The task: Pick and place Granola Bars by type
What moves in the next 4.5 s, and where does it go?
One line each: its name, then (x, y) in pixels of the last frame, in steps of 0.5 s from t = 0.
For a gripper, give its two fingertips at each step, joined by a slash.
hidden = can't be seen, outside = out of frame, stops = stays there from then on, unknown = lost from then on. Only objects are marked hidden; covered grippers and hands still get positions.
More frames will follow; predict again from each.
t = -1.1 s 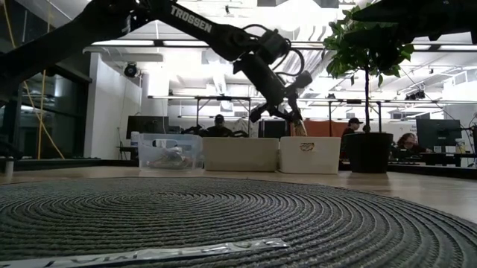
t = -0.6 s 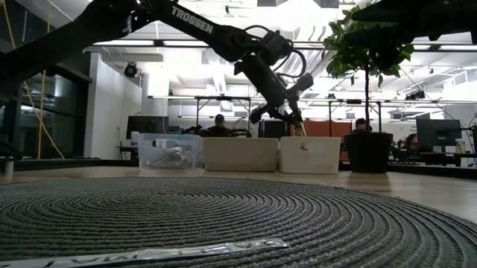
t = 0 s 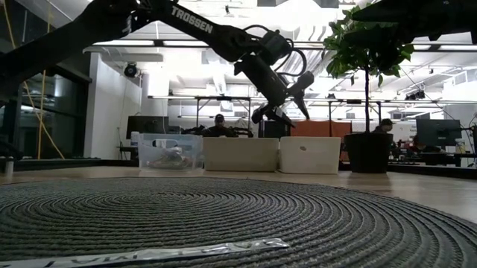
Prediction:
robot's left gripper: (295, 124)/(308, 116) (299, 107)/(309, 98) (295, 37)/(295, 35) outside outside outside outside outside (104, 29)/(104, 29) (99, 68)/(99, 68)

